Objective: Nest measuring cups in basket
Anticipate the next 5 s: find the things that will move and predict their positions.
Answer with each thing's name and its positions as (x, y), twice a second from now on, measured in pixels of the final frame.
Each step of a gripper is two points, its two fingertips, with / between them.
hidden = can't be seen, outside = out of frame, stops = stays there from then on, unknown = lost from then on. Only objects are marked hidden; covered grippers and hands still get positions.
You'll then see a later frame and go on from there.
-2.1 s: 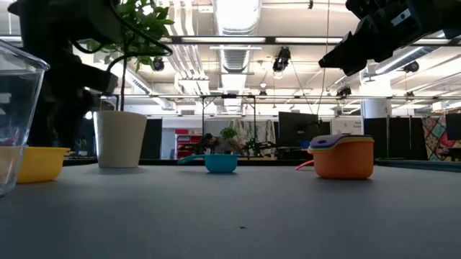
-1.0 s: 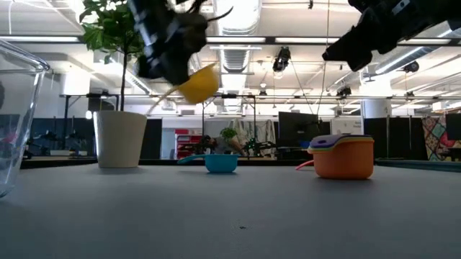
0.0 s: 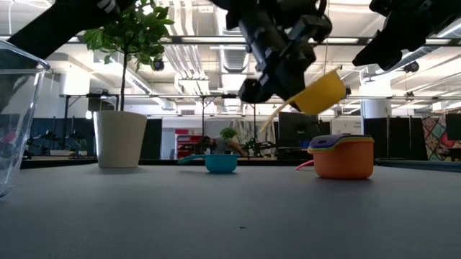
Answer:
yellow measuring cup: (316, 95) (313, 101) (292, 104) (277, 85) (268, 90) (259, 95) (263, 111) (275, 133) (279, 145) stops
orange measuring cup: (343, 159) (343, 159) (343, 159) (343, 159) (318, 158) (294, 158) (284, 158) stops
green measuring cup: (341, 153) (341, 153) (341, 153) (341, 153) (317, 153) (292, 153) (282, 153) stops
purple measuring cup: (340, 148) (340, 148) (340, 148) (340, 148) (315, 149) (291, 149) (281, 149) stops
robot's left gripper: (302, 109)/(302, 109) (302, 112)/(302, 112) (281, 112)/(281, 112) (267, 98)/(267, 98) (243, 103)/(243, 103) (240, 108)/(240, 108) (255, 119)/(255, 119) (262, 129)/(269, 126) (242, 111)/(249, 109) (223, 124)/(228, 122) (204, 149)/(208, 150)
robot's right gripper: (357, 59)/(355, 62) (379, 104)/(377, 106) (380, 152)/(379, 152) (374, 163)/(374, 163) (323, 161)/(323, 161) (332, 142)/(332, 142) (343, 108)/(343, 108) (348, 105)/(348, 105) (349, 106)/(349, 106) (345, 107)/(345, 107) (343, 107)/(343, 107)

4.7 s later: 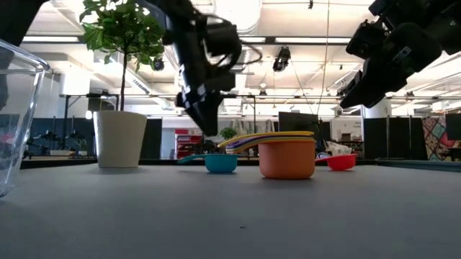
teal measuring cup: (218, 163) (218, 163) (214, 160) (213, 154) (253, 103) (273, 103) (277, 123) (278, 140) stops
robot's left gripper: (209, 137)/(214, 136) (207, 151)/(212, 151) (204, 163)/(211, 165) (208, 149)/(208, 149) (246, 91)/(246, 91) (261, 100)/(261, 100) (263, 116)/(265, 113) (259, 119)/(270, 109) (250, 86)/(259, 81) (234, 61)/(239, 54) (207, 45)/(208, 39)
robot's right gripper: (342, 105)/(342, 105) (343, 108)/(343, 108) (344, 109)/(344, 109) (343, 108)/(343, 108) (342, 108)/(342, 108) (346, 108)/(346, 108) (346, 108)/(346, 108) (347, 110)/(347, 110) (347, 111)/(347, 111) (346, 109)/(346, 109) (339, 123)/(339, 123)

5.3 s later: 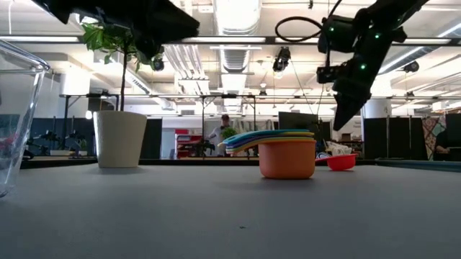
red measuring cup: (339, 162) (339, 161) (339, 158) (337, 161) (333, 156) (318, 131) (303, 106) (290, 91) (286, 112) (280, 130) (277, 136)
robot's left gripper: (198, 31)/(198, 25) (169, 20)/(168, 14) (166, 24)/(164, 18) (167, 28)/(166, 22) (167, 28)/(166, 22) (167, 28)/(166, 22) (168, 29)/(167, 23) (168, 19)/(167, 12) (168, 19)/(167, 12) (168, 19)/(167, 11) (172, 31)/(171, 23)
robot's right gripper: (335, 130)/(336, 129) (339, 141)/(339, 140) (350, 161)/(350, 160) (342, 154)/(342, 154) (335, 160)/(336, 159) (332, 167)/(333, 167) (305, 111)/(305, 111) (303, 103)/(303, 103) (301, 118)/(295, 119) (300, 91)/(286, 94) (341, 86)/(329, 92)

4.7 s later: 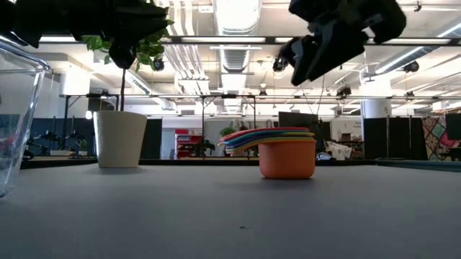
blue measuring cup: hidden hidden hidden hidden hidden (457, 173) (398, 121) (297, 78) (293, 95) (288, 112) (284, 126)
robot's left gripper: (168, 22)/(167, 14) (178, 37)/(176, 29) (177, 35)/(175, 27) (182, 29)/(181, 21) (194, 19)/(192, 10) (193, 15)/(190, 6) outside (168, 4)/outside (160, 18)/(157, 9) stops
robot's right gripper: (306, 79)/(294, 83) (365, 95)/(353, 102) outside/(446, 124) outside outside outside (389, 123)/(389, 123) (295, 84)/(295, 84) (273, 109)/(273, 109) (285, 121)/(285, 121) (281, 129)/(281, 129)

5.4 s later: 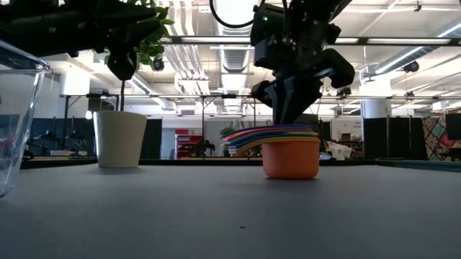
robot's left gripper: (161, 22)/(158, 14) (161, 23)/(158, 14) (165, 25)/(162, 17) (191, 52)/(191, 45) (224, 79)/(226, 76) (239, 122)/(239, 122) (236, 141)/(236, 141) (239, 136)/(239, 136) (228, 92)/(228, 92) (235, 76)/(235, 76) (246, 58)/(250, 50)
robot's right gripper: (280, 128)/(276, 129) (270, 95)/(260, 99) (277, 86)/(266, 91) (309, 100)/(297, 103) (305, 106)/(301, 107) (277, 142)/(277, 142) (262, 157)/(262, 157) (251, 144)/(251, 144) (278, 97)/(278, 97) (323, 44)/(323, 44) (341, 20)/(341, 20)

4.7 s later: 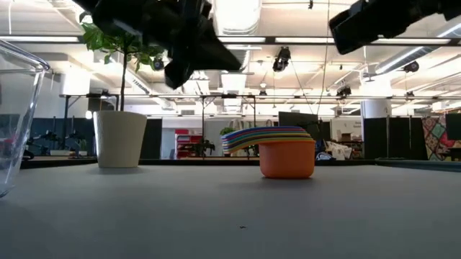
red measuring cup: (277, 137) (277, 137) (277, 137) (276, 137) (271, 137) stops
blue measuring cup: (276, 134) (276, 134) (276, 134) (275, 134) (269, 134) (265, 135) stops
robot's left gripper: (240, 66)/(240, 66) (242, 79)/(254, 65) (240, 115)/(264, 112) (233, 126)/(256, 126) (230, 138)/(253, 139) (228, 145)/(249, 147) (238, 131)/(261, 126) (232, 131)/(261, 128) (235, 152)/(266, 154) (245, 155)/(269, 154) (246, 167)/(258, 168)
robot's right gripper: (336, 31)/(335, 31) (342, 18)/(342, 18) (337, 22)/(337, 22) stops

